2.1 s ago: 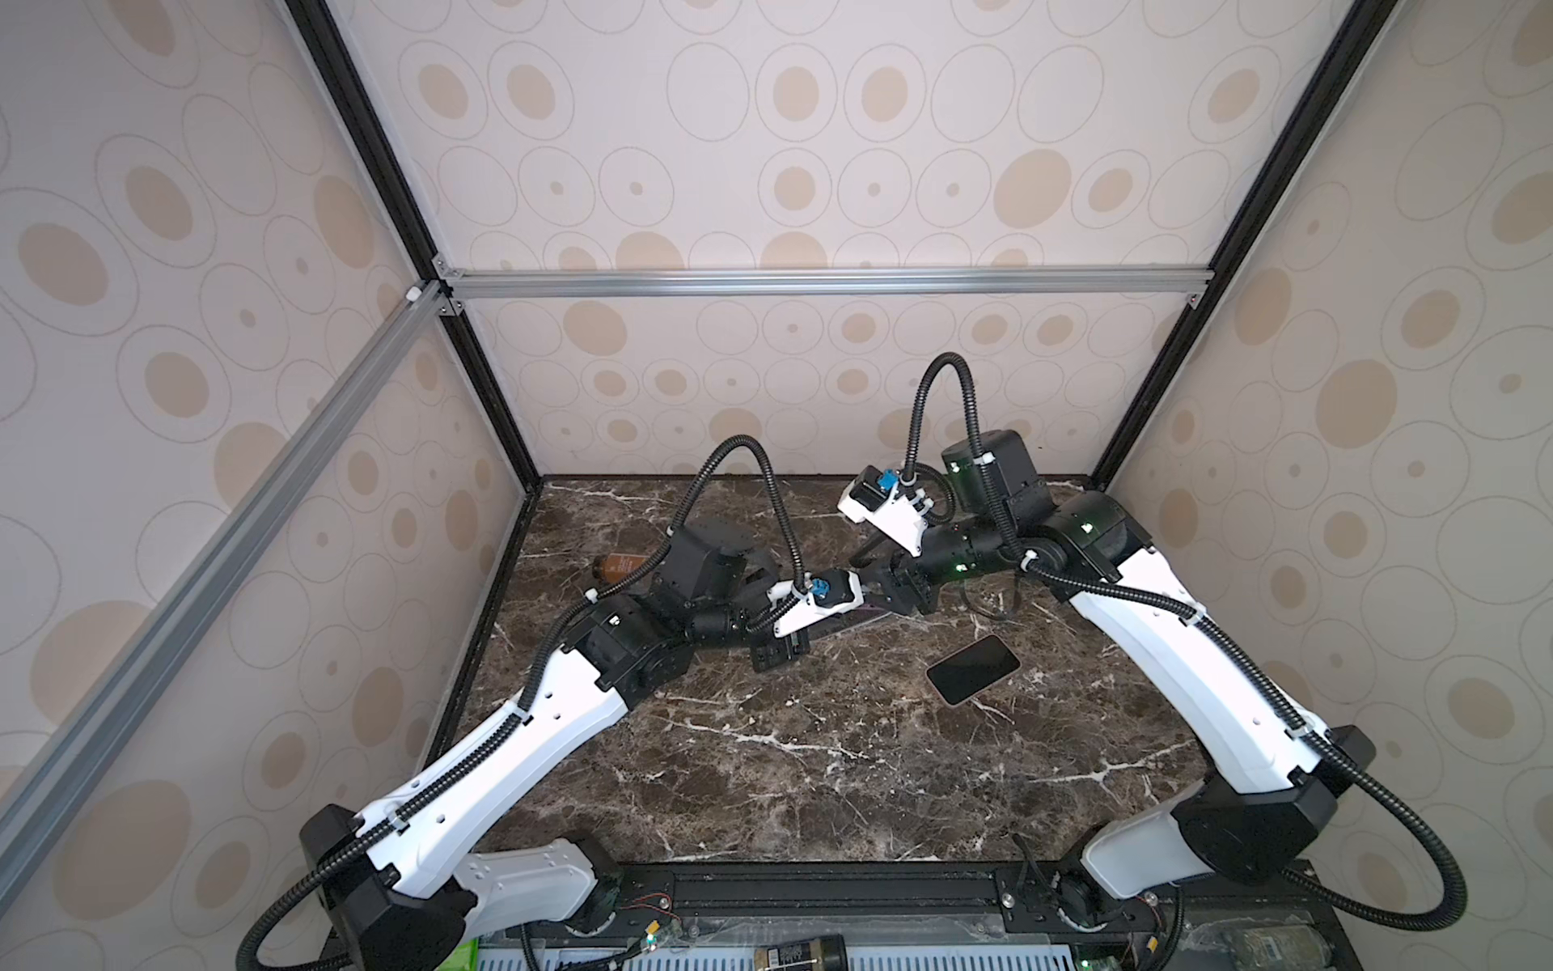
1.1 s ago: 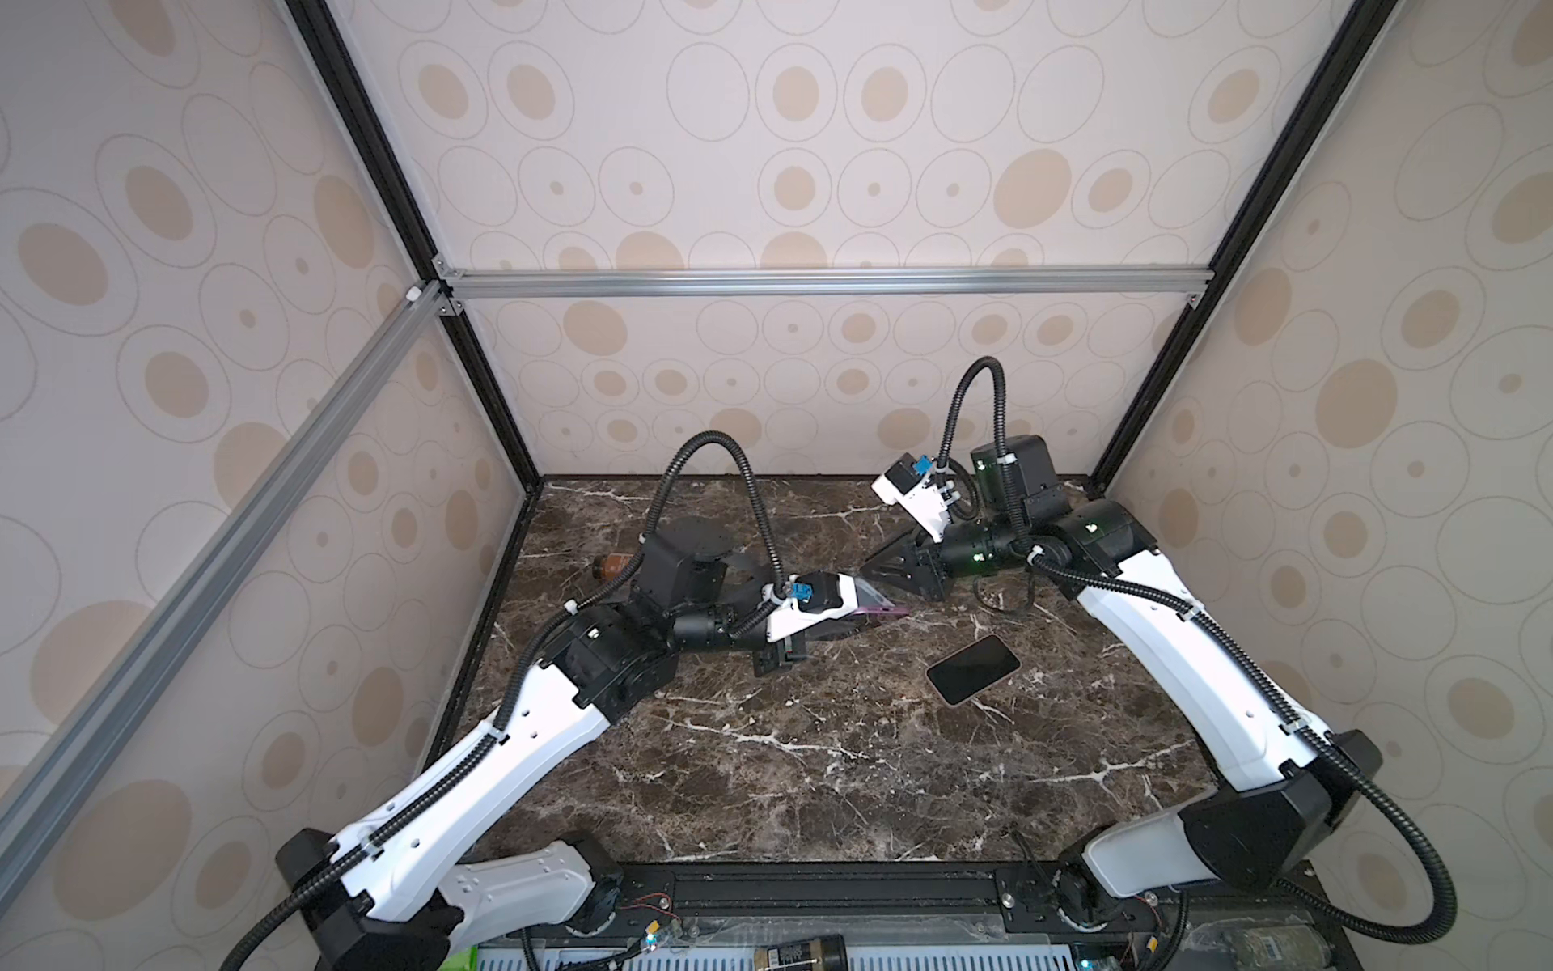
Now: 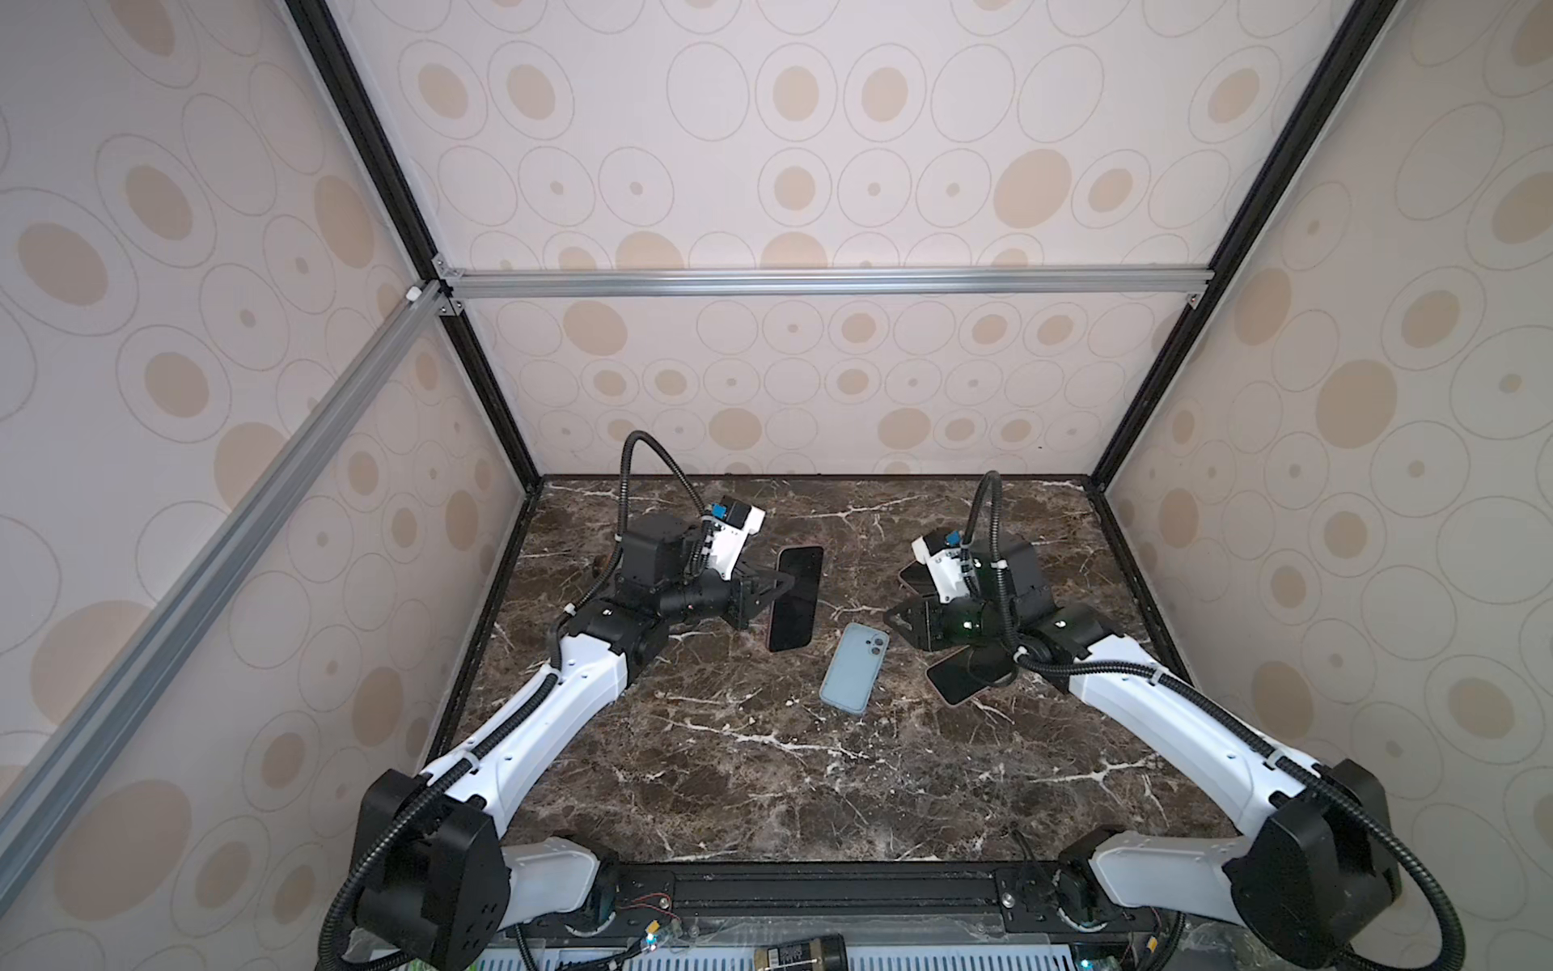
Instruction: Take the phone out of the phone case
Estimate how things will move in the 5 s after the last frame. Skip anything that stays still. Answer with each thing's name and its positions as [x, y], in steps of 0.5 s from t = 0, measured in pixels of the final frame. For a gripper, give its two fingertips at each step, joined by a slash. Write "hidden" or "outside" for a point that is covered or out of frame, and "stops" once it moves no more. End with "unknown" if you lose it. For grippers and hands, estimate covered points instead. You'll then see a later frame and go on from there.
bare black phone: [796, 597] [778, 628] [747, 645] [746, 646] [758, 675] [764, 692] [766, 700] stops
robot's left gripper: [789, 579]/[792, 580] [770, 602]/[773, 603] [741, 625]/[744, 624] [733, 625]/[737, 624] [755, 655]/[758, 654] [757, 671]/[760, 670] [759, 679]/[761, 678] [758, 684]/[764, 681] [745, 696]/[766, 686] [709, 666]/[754, 654] [764, 629]/[816, 639]
robot's right gripper: [885, 616]/[901, 614] [865, 621]/[883, 620] [870, 662]/[893, 663] [826, 647]/[839, 647] [814, 675]/[816, 676] [804, 684]/[805, 684] [794, 690]/[795, 690] [791, 694]/[793, 694] [793, 690]/[795, 690] [807, 670]/[812, 670] [861, 663]/[884, 667]

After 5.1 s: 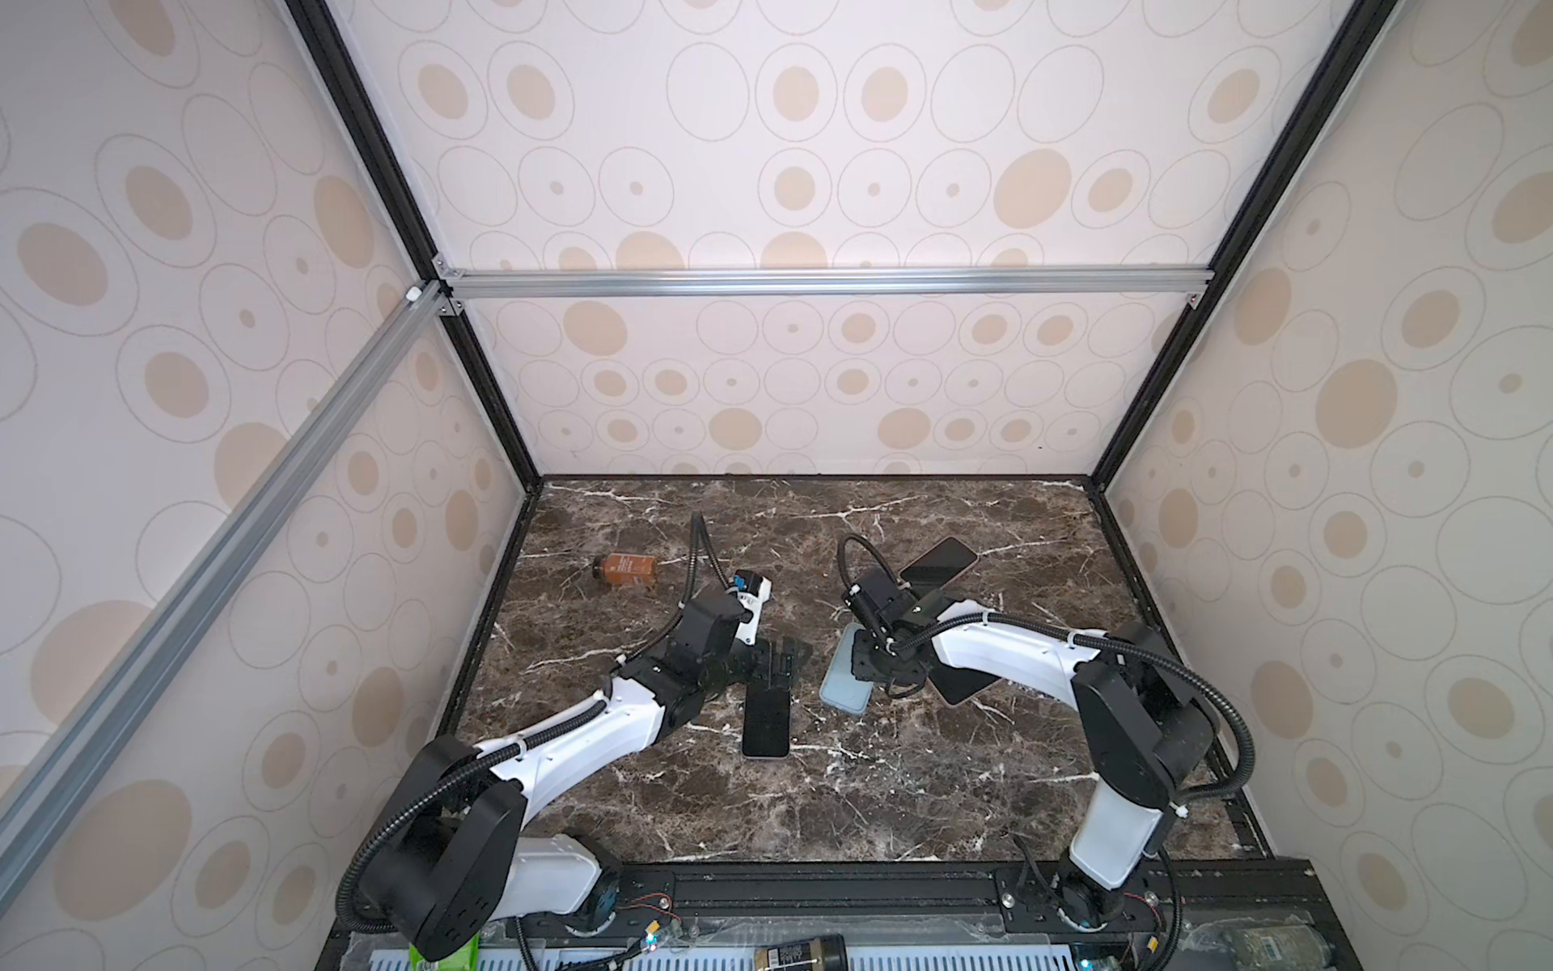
light blue phone case: [854, 668] [854, 668] [858, 665] [838, 631] [789, 611] [778, 611] stops
robot's left gripper: [758, 639]/[810, 649] [756, 633]/[808, 643] [762, 640]/[813, 650] [746, 618]/[794, 618] [701, 626]/[744, 616] [691, 636]/[736, 623] [694, 624]/[744, 616] [780, 588]/[831, 592] [838, 575]/[887, 583] [849, 563]/[897, 570] [844, 562]/[892, 569]
robot's right gripper: [862, 668]/[885, 671] [863, 674]/[879, 677] [883, 672]/[886, 672] [860, 624]/[861, 625] [808, 615]/[809, 615] [795, 612]/[797, 612] [788, 610]/[811, 612] [884, 575]/[929, 591] [918, 549]/[968, 576] stops

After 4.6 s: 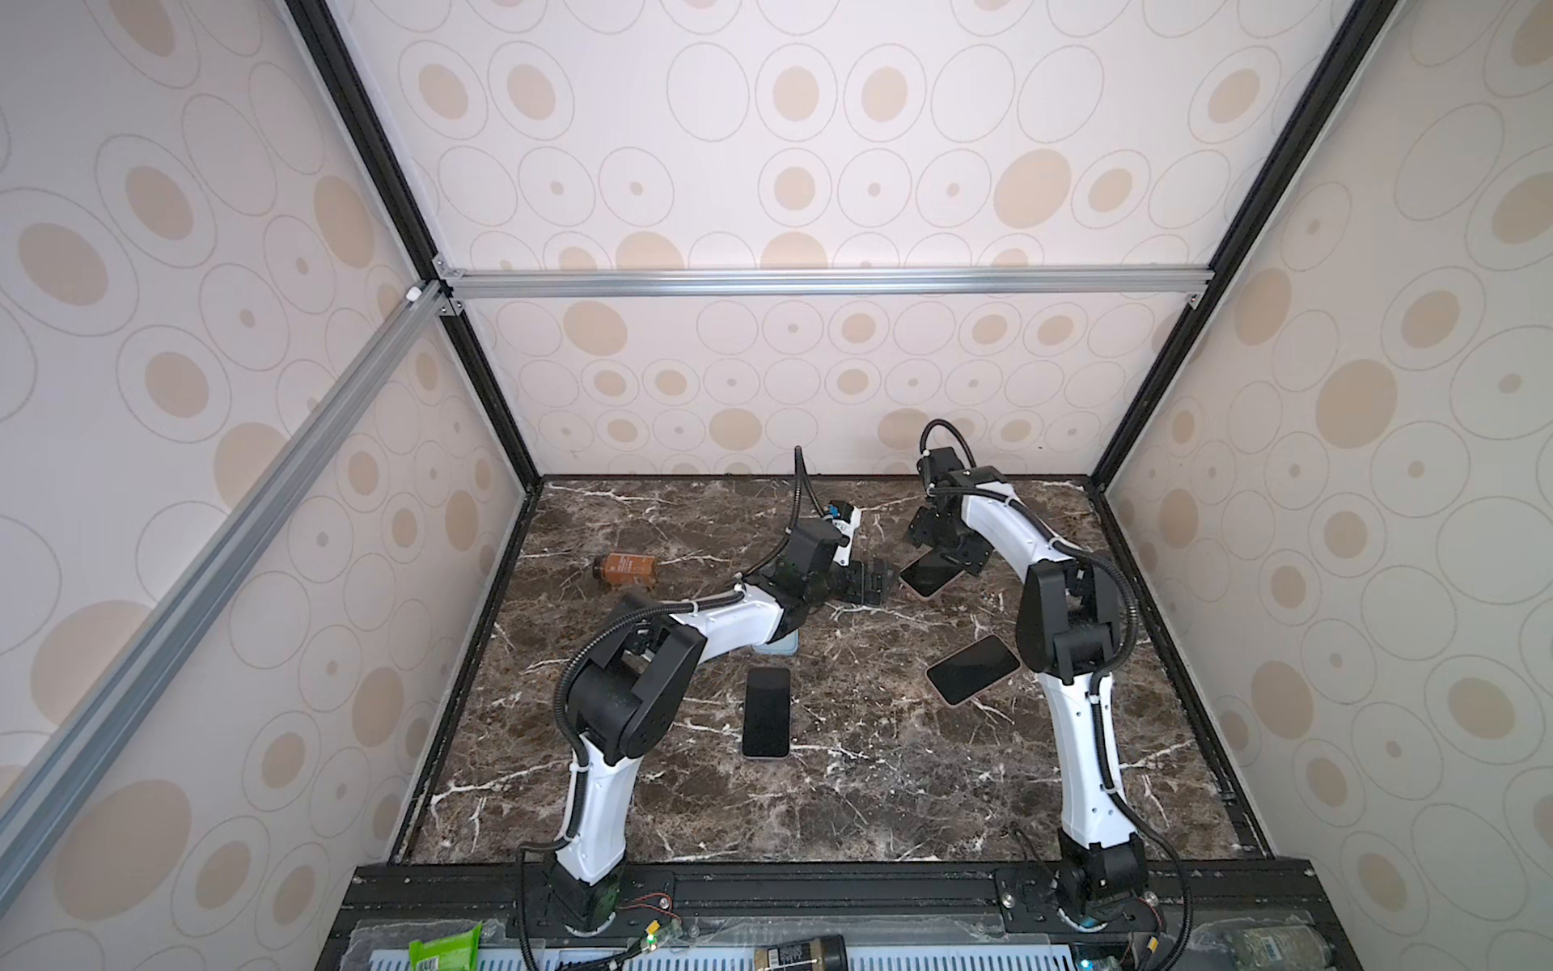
phone with pink case: [937, 566] [937, 566] [937, 566] [935, 576] [923, 591] [908, 606] [907, 574] [909, 514] [900, 489] [913, 505] [918, 506]
robot's left gripper: [848, 562]/[896, 569] [844, 563]/[891, 569] [843, 562]/[890, 569] [845, 573]/[891, 579] [861, 590]/[897, 590] [877, 606]/[894, 605] [890, 607]/[893, 607] [891, 535]/[895, 536] [875, 495]/[879, 498] [876, 524]/[879, 528] [877, 520]/[879, 525]
robot's right gripper: [920, 544]/[967, 569] [921, 550]/[969, 573] [919, 555]/[964, 577] [921, 557]/[959, 576] [905, 579]/[939, 603] [895, 583]/[923, 612] [899, 571]/[926, 605] [945, 510]/[983, 544] [962, 492]/[1000, 492] [946, 476]/[955, 456] [947, 479]/[939, 455]

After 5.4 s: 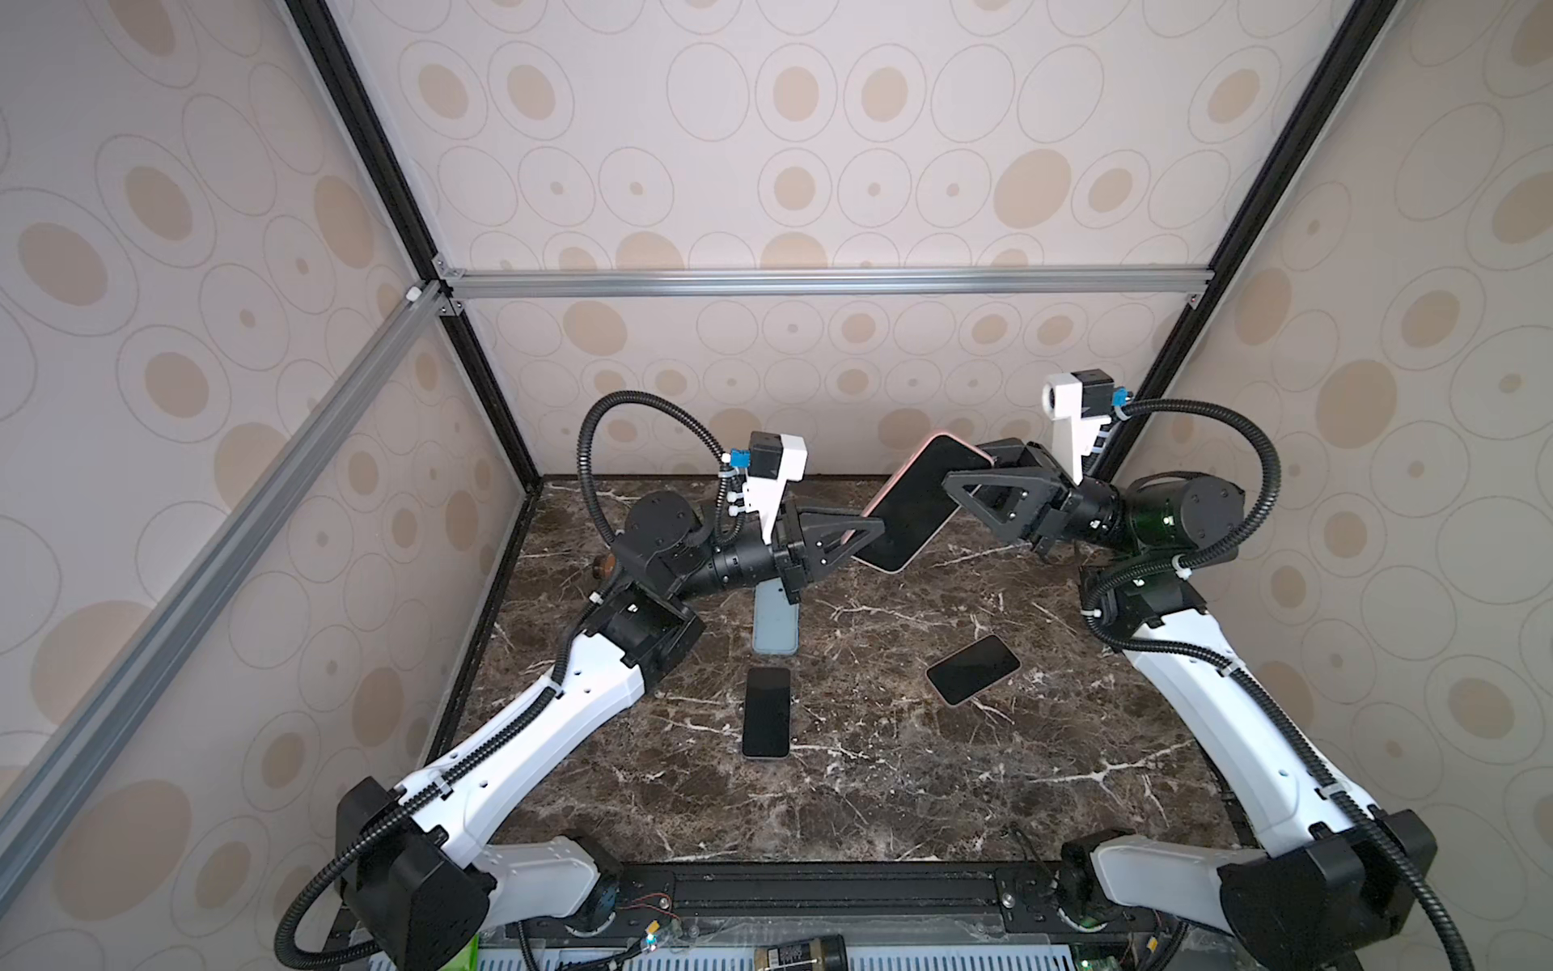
phone with pink case: [922, 502] [920, 502] [911, 508] [903, 514] [903, 515] [899, 527] [895, 539] [891, 556] stops
robot's left gripper: [877, 517]/[879, 521] [875, 516]/[876, 521] [871, 519]/[875, 537] [873, 532]/[876, 549] [873, 545]/[874, 550] [849, 518]/[852, 522] [849, 541]/[853, 546] [849, 579]/[851, 586] stops
robot's right gripper: [946, 479]/[936, 460] [944, 469]/[938, 459] [934, 470]/[930, 464] [929, 472]/[926, 467] [937, 482]/[928, 458] [943, 469]/[968, 448] [951, 480]/[969, 463] [947, 510]/[943, 486] [920, 541]/[912, 518] [910, 537]/[904, 523] [904, 531]/[899, 519]

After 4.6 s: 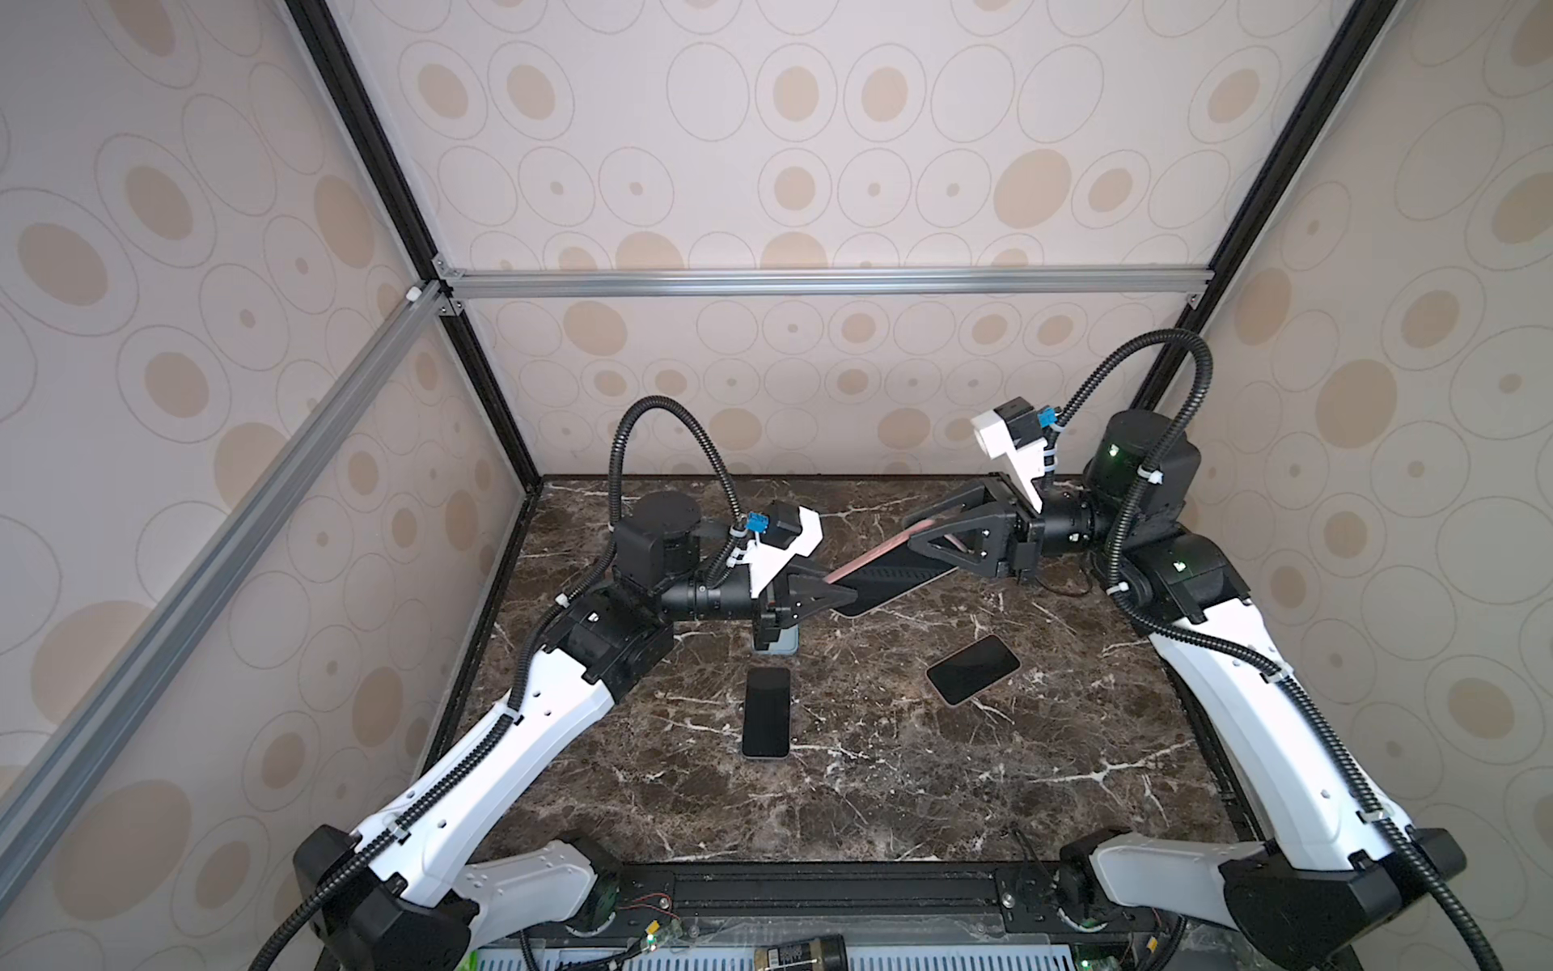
phone with pink case: [890, 566] [882, 560] [873, 552] [865, 551] [833, 514] [831, 491] [861, 485] stops
robot's left gripper: [851, 583]/[852, 590] [842, 570]/[845, 577] [833, 560]/[836, 567] [826, 558]/[829, 565] [797, 535]/[802, 541] [799, 524]/[804, 529] [832, 518]/[834, 523] stops
robot's right gripper: [910, 537]/[904, 524] [901, 528]/[896, 516] [891, 520]/[885, 508] [885, 516]/[879, 506] [890, 472]/[889, 462] [915, 506]/[928, 477] [883, 552]/[884, 517] [871, 562]/[869, 530] [860, 557]/[858, 530] [851, 550]/[849, 529] [848, 542]/[847, 528]

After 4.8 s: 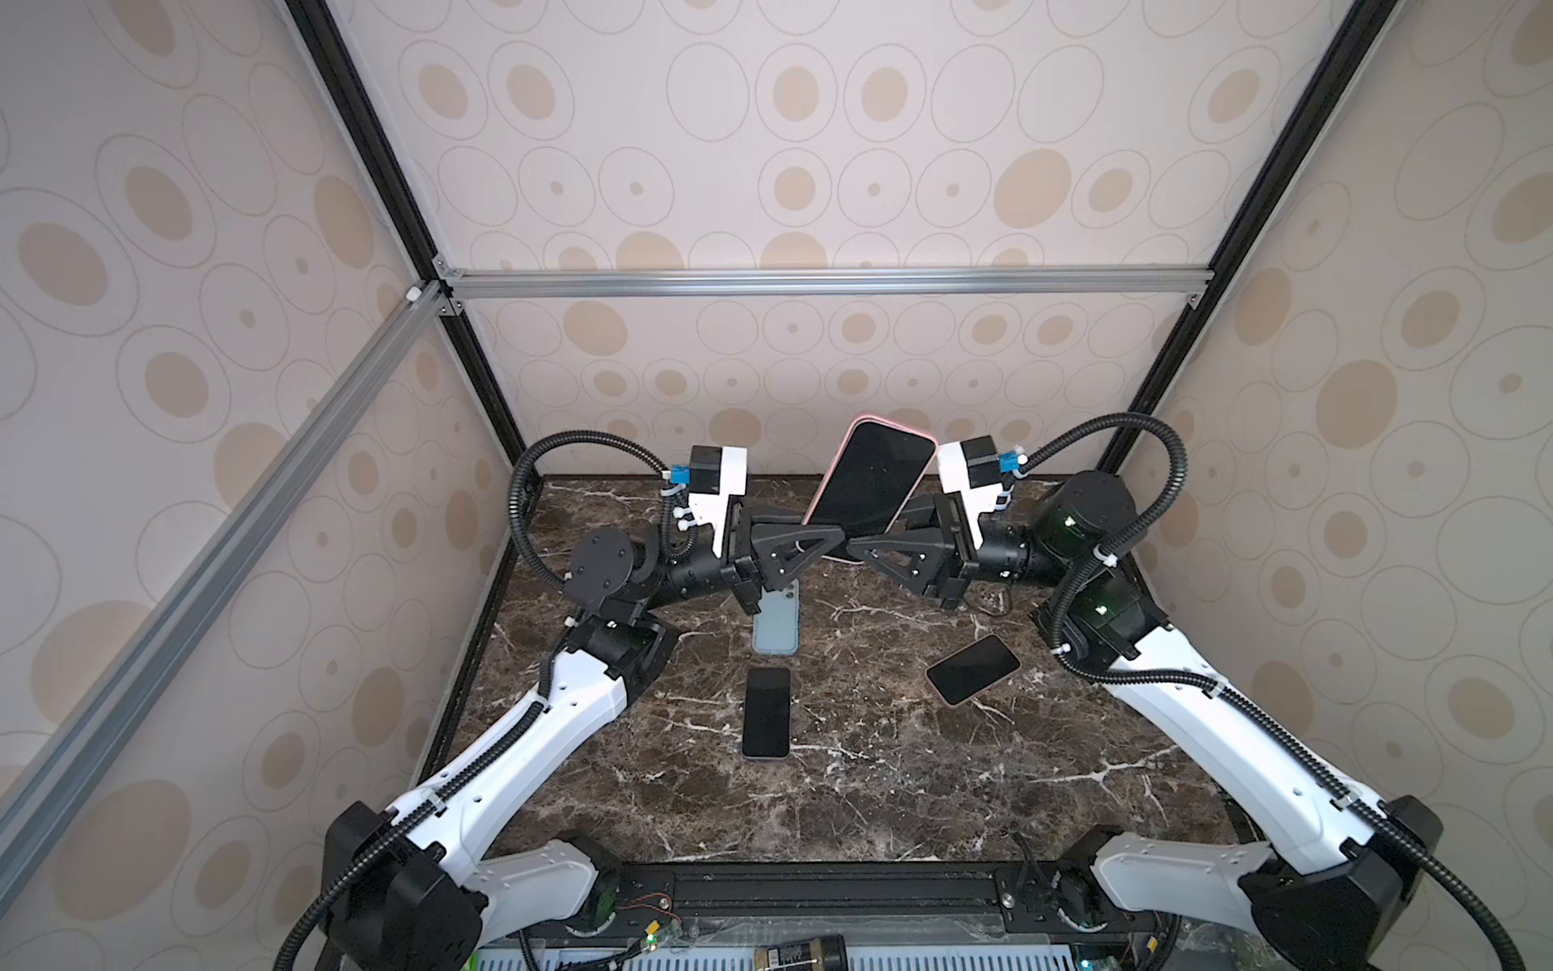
phone with pink case: [869, 488] [867, 491] [863, 501] [864, 517] [876, 521] [875, 530] stops
robot's left gripper: [841, 524]/[841, 530] [841, 526]/[841, 532] [834, 505]/[842, 539] [801, 460]/[848, 515] [821, 474]/[865, 521] [832, 483]/[863, 516] [839, 489]/[862, 514] [839, 489]/[860, 512] [842, 488]/[861, 509] stops
robot's right gripper: [850, 545]/[848, 527] [848, 541]/[847, 532] [848, 549]/[848, 541] [864, 558]/[867, 551] [877, 558]/[881, 551] [878, 567]/[881, 560] stops

